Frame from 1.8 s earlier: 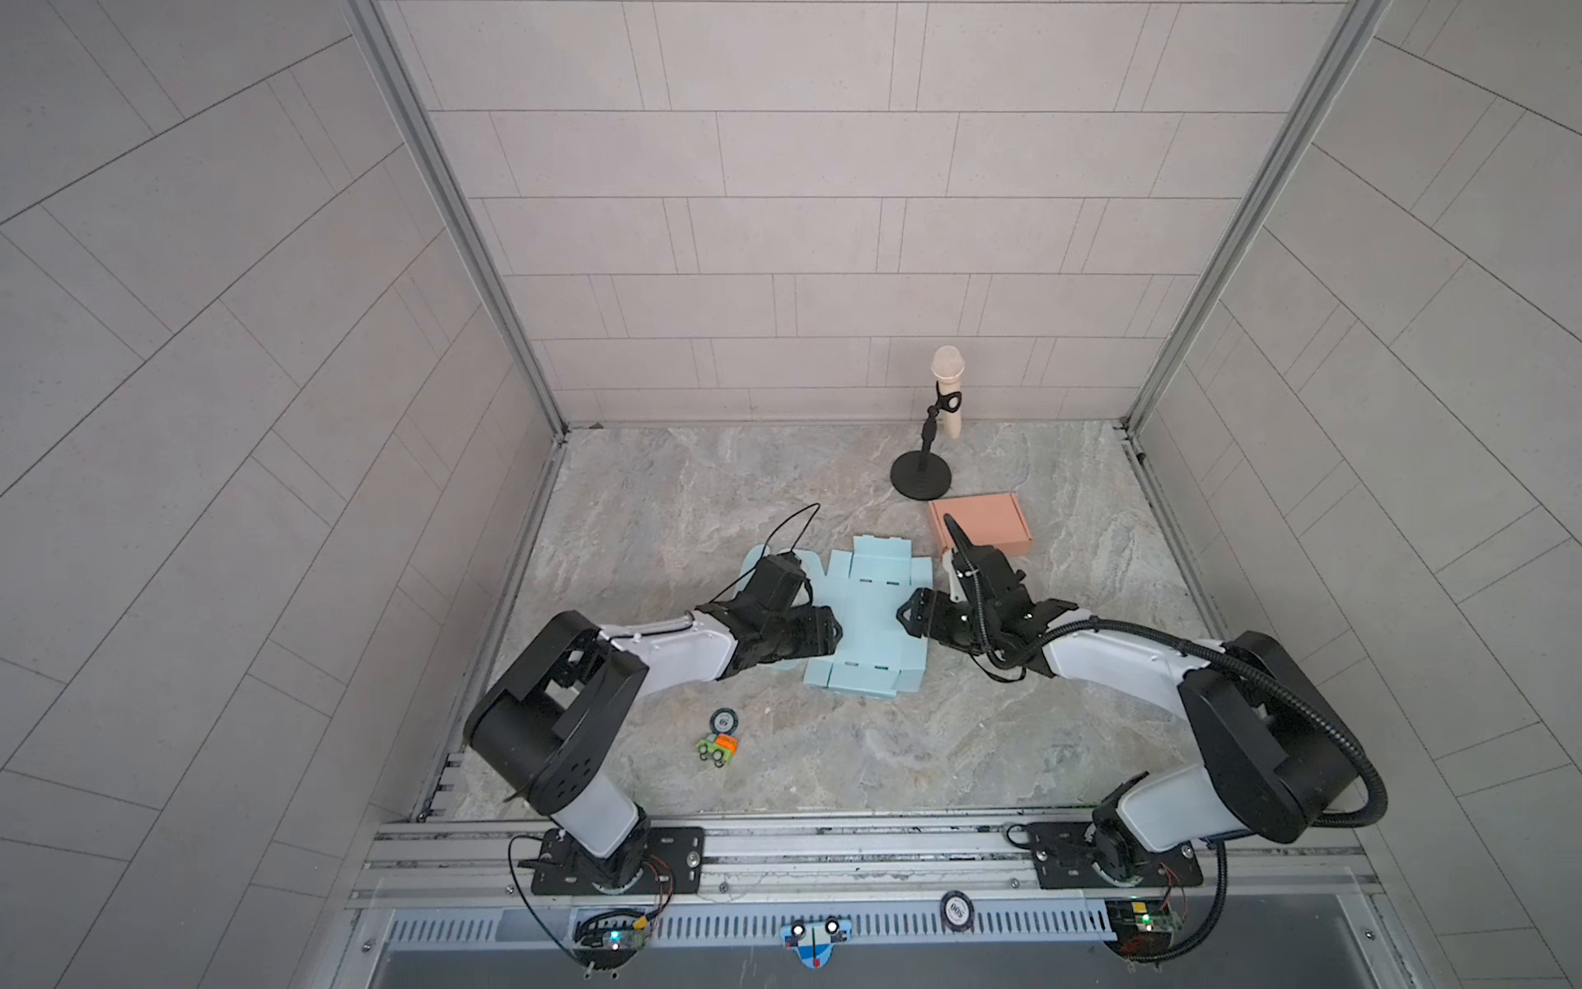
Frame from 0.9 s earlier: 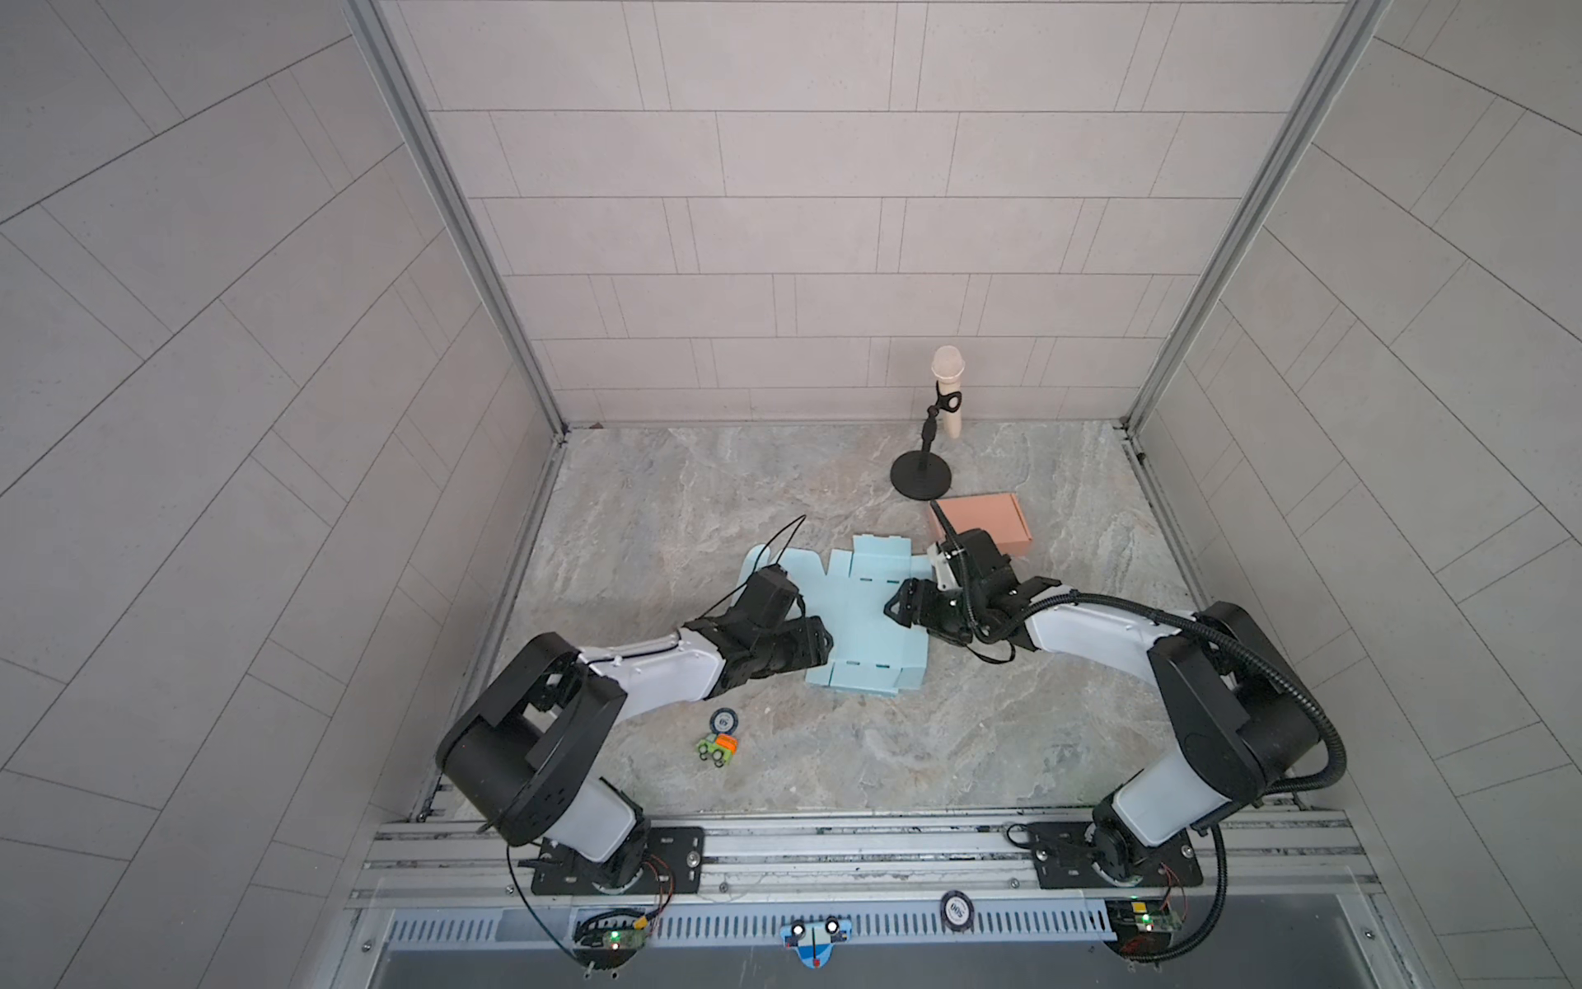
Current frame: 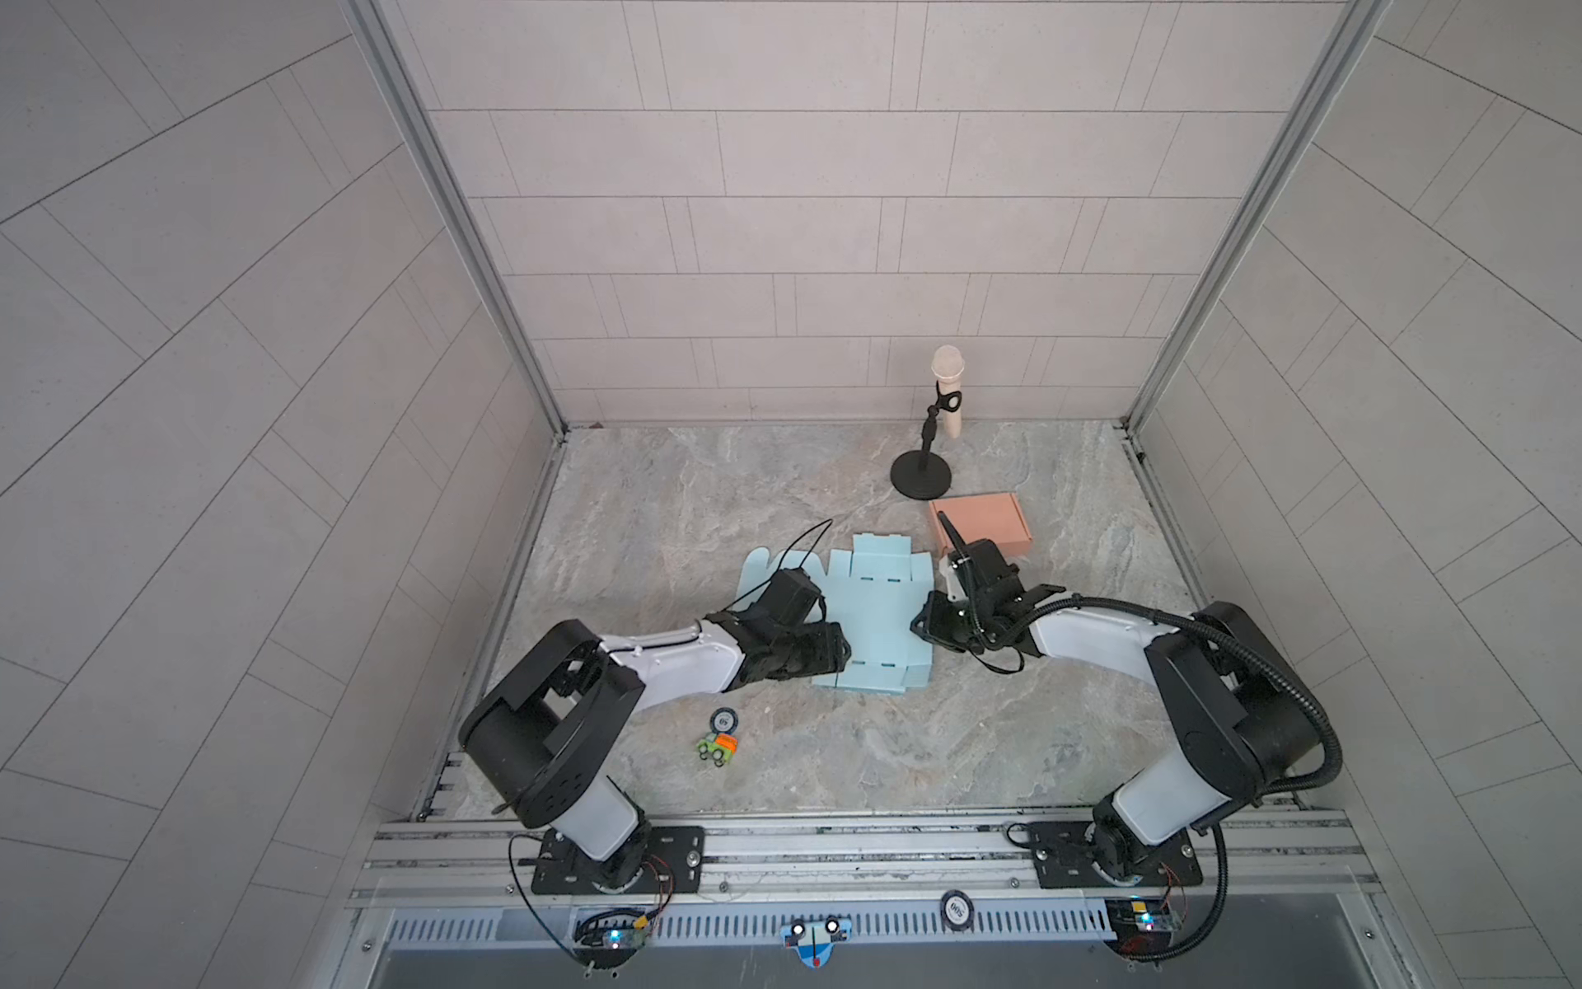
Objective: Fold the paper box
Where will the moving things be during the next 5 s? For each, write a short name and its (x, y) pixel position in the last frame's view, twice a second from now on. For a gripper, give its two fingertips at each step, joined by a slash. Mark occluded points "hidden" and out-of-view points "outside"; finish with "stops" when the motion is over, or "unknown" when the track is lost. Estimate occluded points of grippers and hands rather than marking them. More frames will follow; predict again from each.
light blue paper box: (840, 611) (843, 611) (845, 621) (850, 626) (850, 638) (840, 635) (840, 633) (841, 638) stops
left gripper: (848, 640)/(845, 668) (850, 643)/(848, 670) (838, 608)/(833, 630) (831, 596)/(823, 616) (831, 593)/(823, 613) (863, 524)/(858, 539) (858, 509)/(853, 524) (874, 519)/(868, 535) (856, 531)/(849, 550) (848, 551)/(840, 566) (857, 529)/(849, 543)
right gripper: (912, 621)/(922, 638) (917, 626)/(927, 643) (912, 588)/(920, 616) (907, 591)/(922, 618) (907, 598)/(922, 628) (902, 593)/(920, 623) (907, 598)/(925, 628) (907, 598)/(925, 628) (906, 599)/(924, 629) (900, 601)/(920, 633) (897, 608)/(920, 640)

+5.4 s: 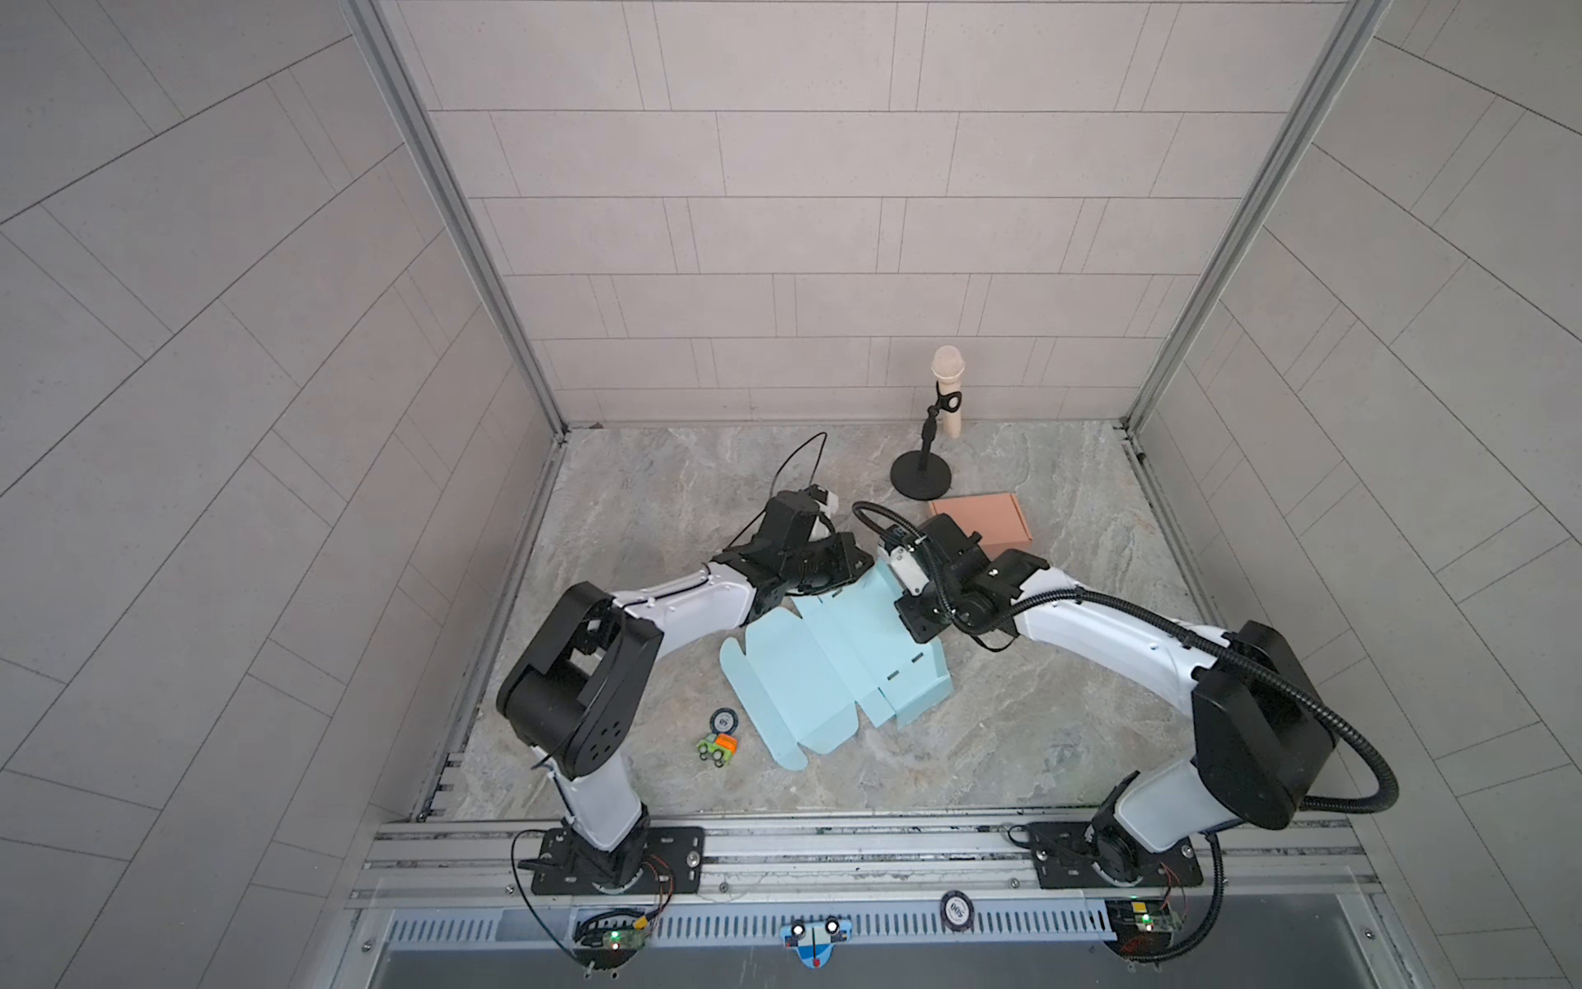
light blue paper box: (835, 650) (843, 650) (848, 650) (850, 648) (852, 649) (858, 655) (866, 661) (874, 665) (879, 665) stops
left gripper: (873, 556)/(865, 571) (880, 566)/(873, 581) (800, 562)/(793, 578) (801, 579)/(794, 596) (813, 587)/(805, 605) (809, 583)/(801, 598) (800, 573)/(793, 588) (807, 561)/(799, 576) (820, 575)/(812, 589) (816, 608)/(808, 623) (827, 633)/(821, 651)
right gripper: (897, 608)/(920, 640) (900, 611)/(922, 643) (902, 610)/(925, 642) (901, 605)/(924, 637) (897, 602)/(922, 634) (897, 610)/(925, 640) (898, 617)/(929, 645) (904, 599)/(931, 617) (901, 583)/(930, 592) (892, 588)/(936, 600) (889, 594)/(938, 610)

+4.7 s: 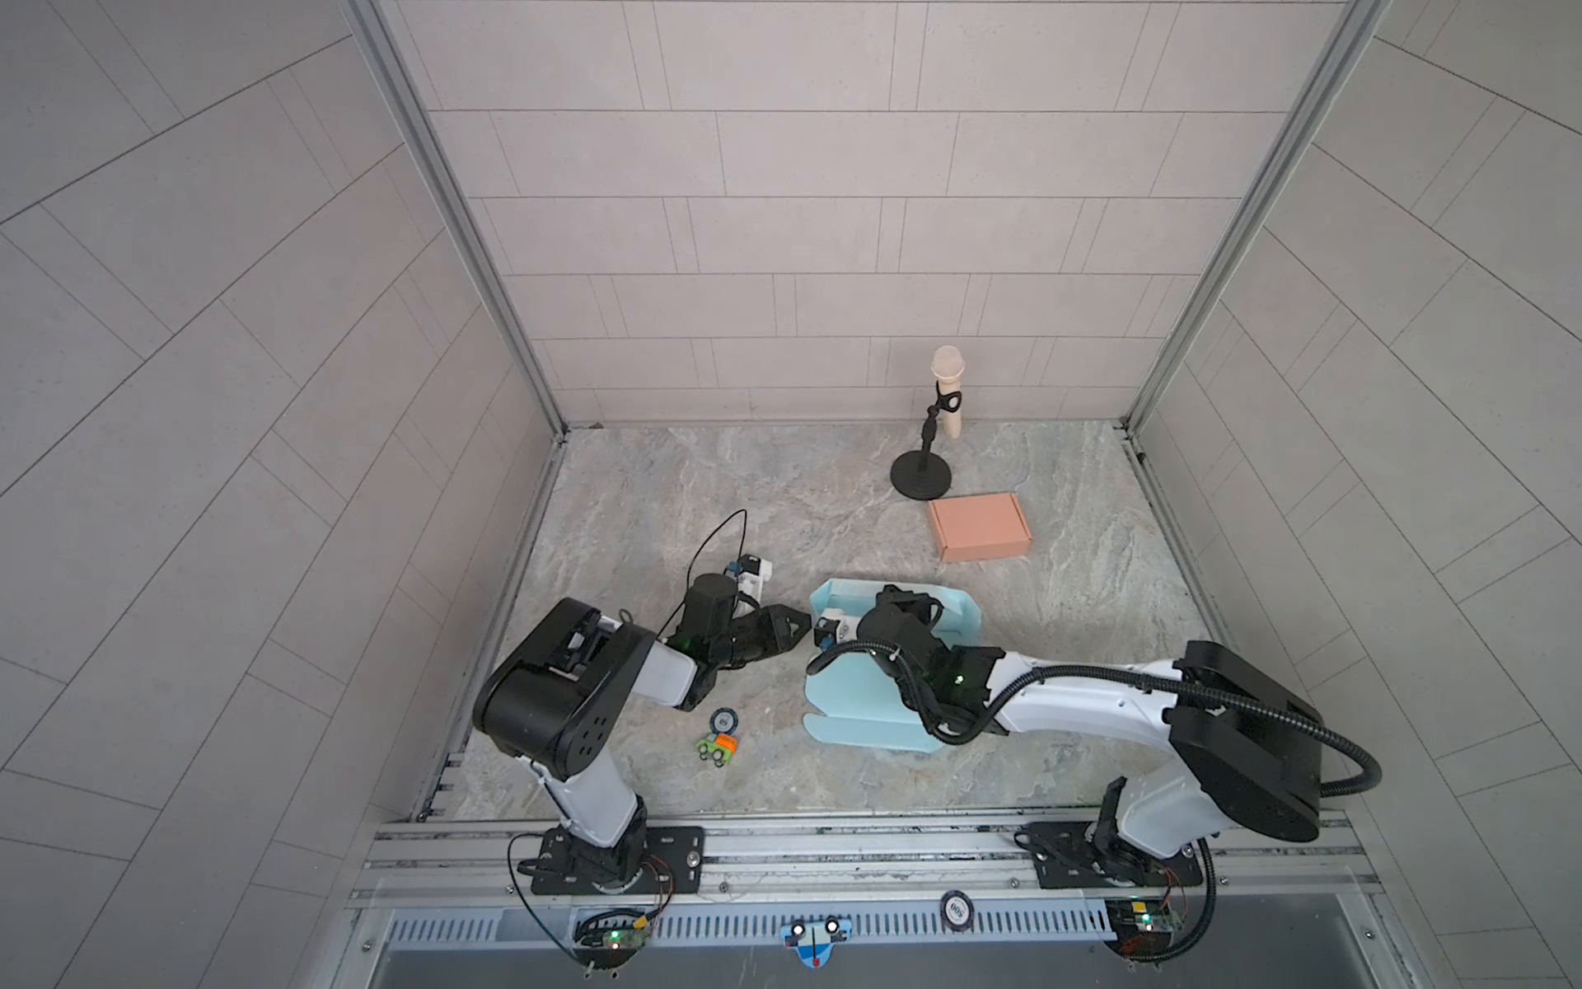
light blue paper box: (887, 663) (887, 665) (885, 670) (878, 679) (872, 688) (865, 697) (878, 682) stops
left gripper: (813, 618)/(806, 633) (835, 643)/(831, 663) (833, 648)/(826, 670) (830, 648)/(822, 673) (826, 648)/(817, 677) (823, 648)/(813, 680) (838, 626)/(826, 670) (838, 621)/(828, 668) stops
right gripper: (892, 591)/(939, 606) (887, 596)/(937, 613) (882, 603)/(929, 621) (869, 625)/(917, 648) (856, 646)/(905, 675) (843, 668)/(892, 702) (868, 569)/(882, 598) (840, 588)/(860, 613) stops

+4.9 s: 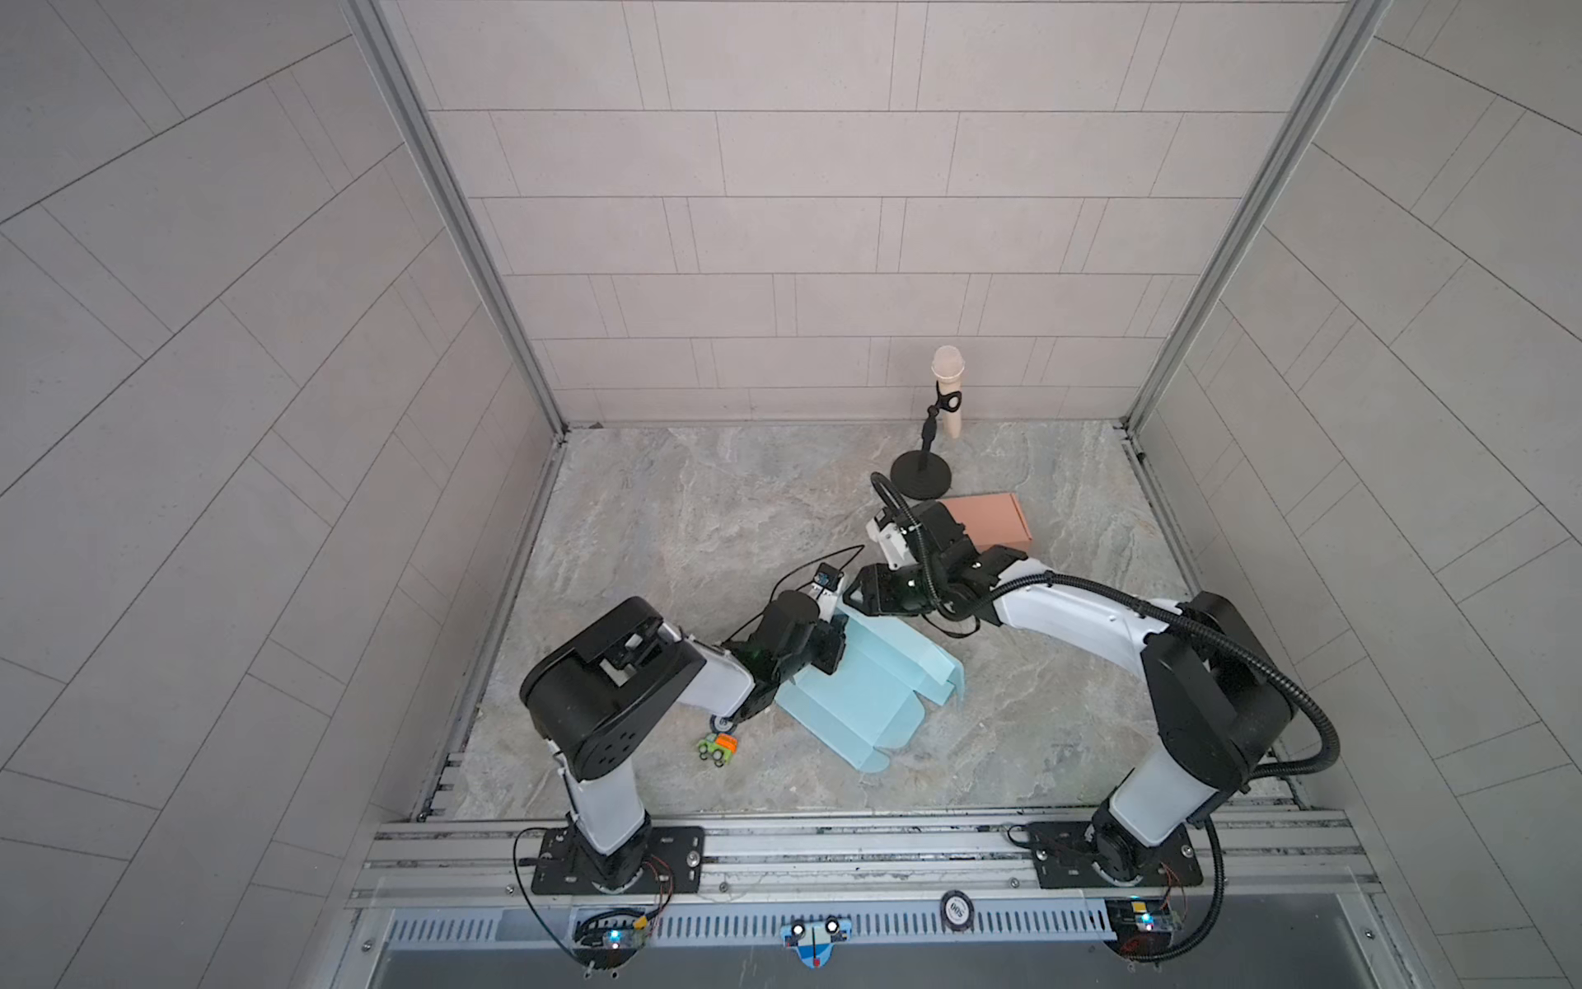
light blue paper box: (870, 680) (868, 682) (870, 680) (870, 682) (869, 685) (868, 687) (871, 668) (850, 636) (841, 623) (835, 620) (824, 608)
left gripper: (848, 621)/(838, 665) (850, 623)/(840, 665) (853, 623)/(843, 663) (848, 616)/(838, 663) (849, 618)/(838, 665) (850, 621)/(838, 668) (831, 606)/(824, 657) (801, 586)/(802, 634) (788, 579)/(794, 623) (780, 577)/(785, 621) (770, 567)/(772, 610)
right gripper: (845, 588)/(865, 613) (845, 591)/(865, 616) (848, 588)/(868, 613) (850, 591)/(868, 613) (848, 592)/(866, 614) (845, 593)/(865, 616) (882, 547)/(906, 584) (902, 547)/(920, 587) (875, 548)/(890, 586) (859, 547)/(873, 586) (861, 545)/(880, 588)

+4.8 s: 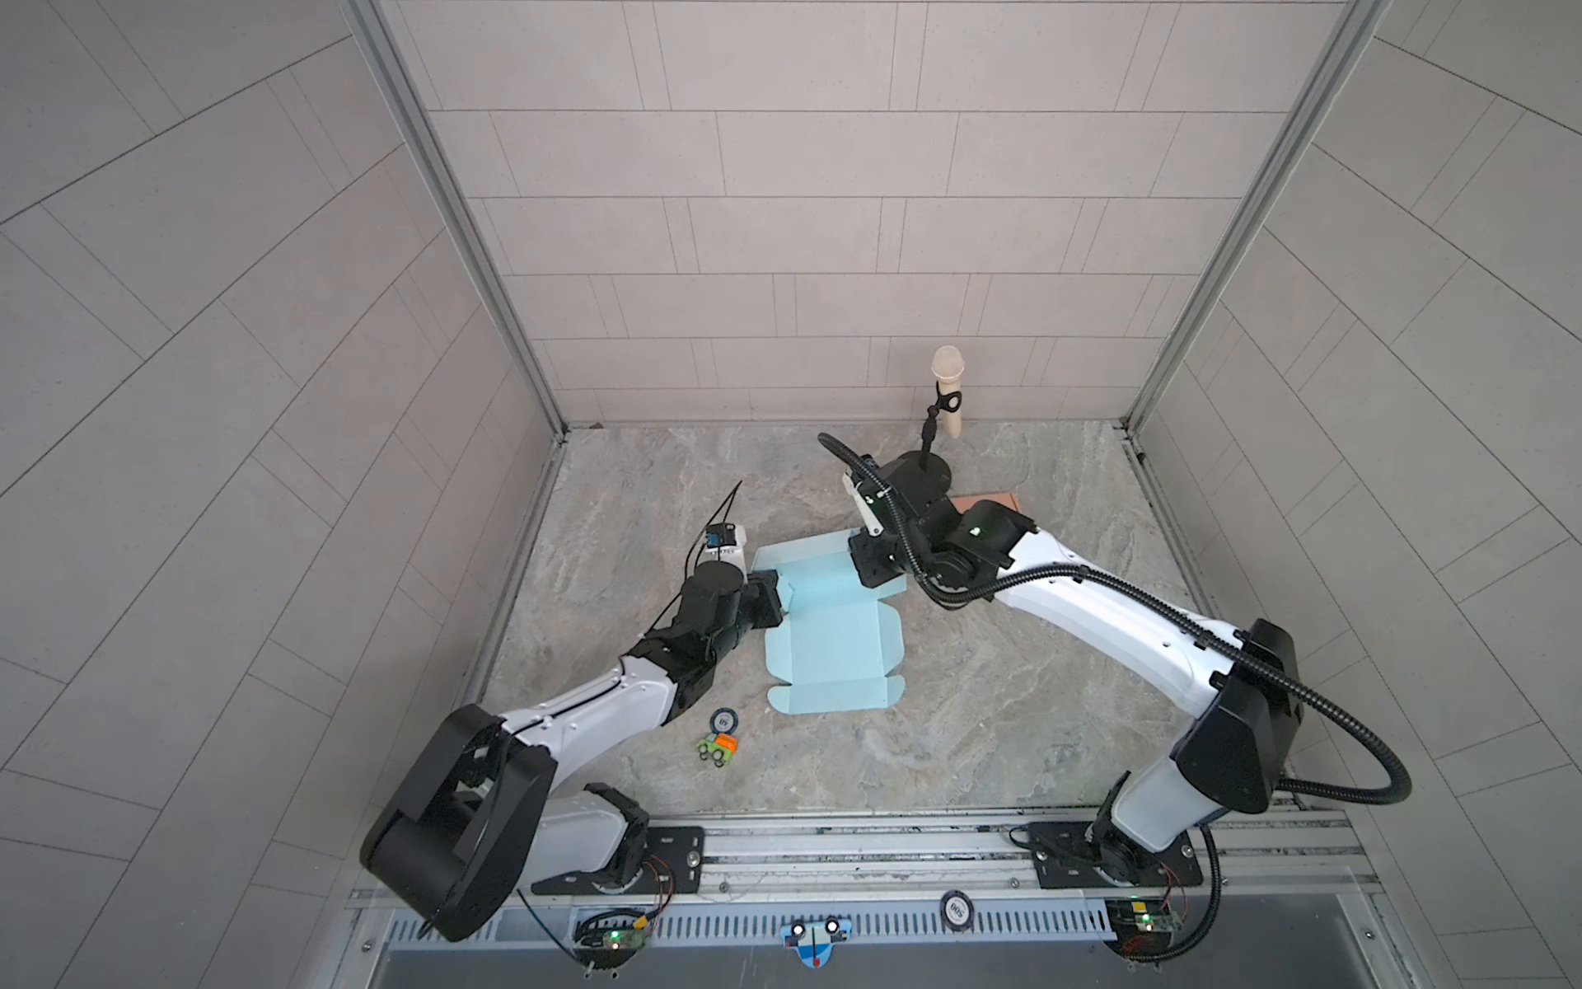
light blue paper box: (831, 618) (814, 593) (805, 574) (815, 570) (821, 569) (821, 580) (825, 599) (822, 611) (822, 619) (825, 627) (835, 632)
left gripper: (776, 576)/(781, 621) (761, 554)/(758, 594) (755, 535)/(744, 574) (769, 535)/(754, 575) (778, 537)/(761, 577) (777, 541)/(761, 580) (782, 553)/(765, 591) (784, 558)/(766, 595) (777, 569)/(765, 605) (773, 580)/(765, 614) (781, 585)/(774, 620)
right gripper: (850, 544)/(868, 586) (878, 547)/(899, 591) (898, 556)/(925, 603) (881, 546)/(910, 595) (868, 533)/(900, 584) (881, 538)/(916, 588) (879, 537)/(916, 581) (858, 558)/(901, 594) (843, 565)/(880, 603) (828, 567)/(857, 608) (802, 569)/(830, 607)

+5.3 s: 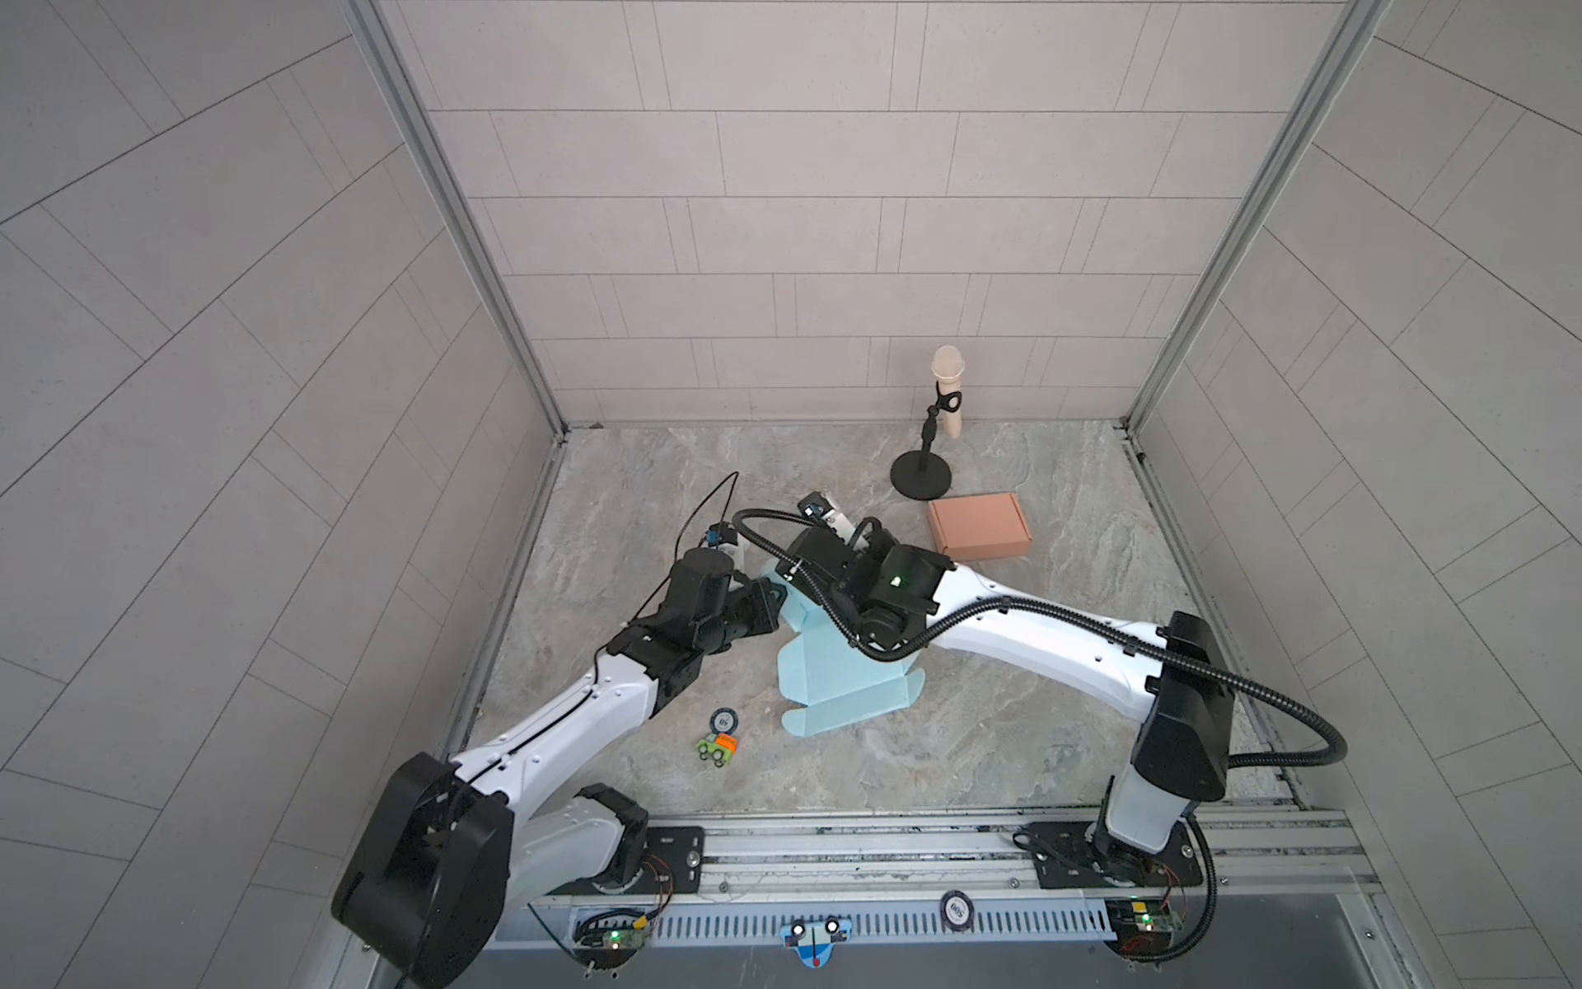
light blue paper box: (840, 635) (844, 628) (849, 625) (844, 624) (842, 641) (851, 667) (840, 682) stops
left gripper: (786, 588)/(779, 623) (785, 588)/(778, 623) (791, 588)/(784, 623) (792, 587)/(785, 623) (798, 585)/(792, 624) (821, 594)/(808, 642) (828, 606)/(815, 653) (834, 601)/(819, 647) (832, 606)/(818, 651) (825, 618)/(812, 665) (818, 628)/(801, 677)
right gripper: (786, 571)/(813, 606) (776, 574)/(806, 608) (775, 577)/(805, 611) (776, 588)/(809, 621) (807, 582)/(836, 616) (824, 550)/(848, 583) (830, 591)/(852, 616) (828, 592)/(850, 617) (832, 597)/(852, 623) (841, 606)/(857, 635) (853, 603)/(868, 635)

